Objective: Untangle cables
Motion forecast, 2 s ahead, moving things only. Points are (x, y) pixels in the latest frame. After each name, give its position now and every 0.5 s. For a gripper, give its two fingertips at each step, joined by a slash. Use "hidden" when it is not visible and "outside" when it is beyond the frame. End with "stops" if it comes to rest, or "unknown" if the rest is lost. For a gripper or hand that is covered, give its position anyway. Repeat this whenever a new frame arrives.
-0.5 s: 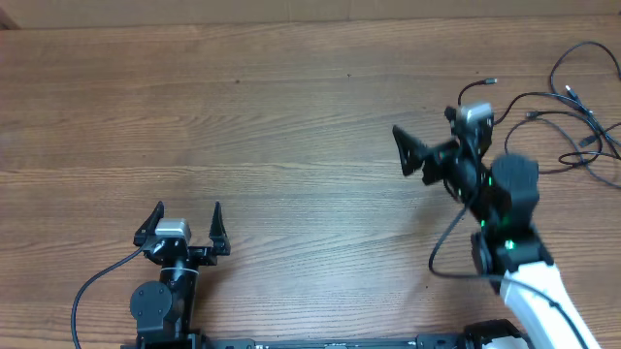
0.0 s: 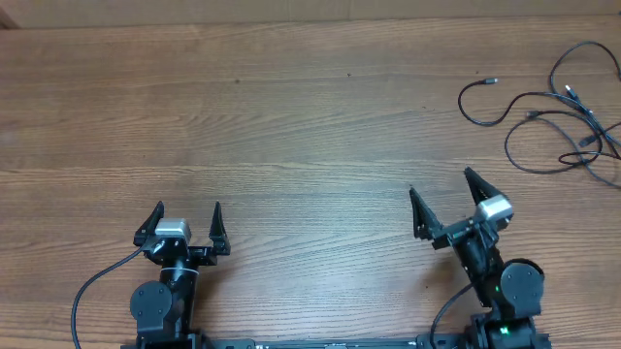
robot's right gripper: (414, 188)/(463, 169) (427, 199)/(477, 185) (424, 203)/(473, 191) stops

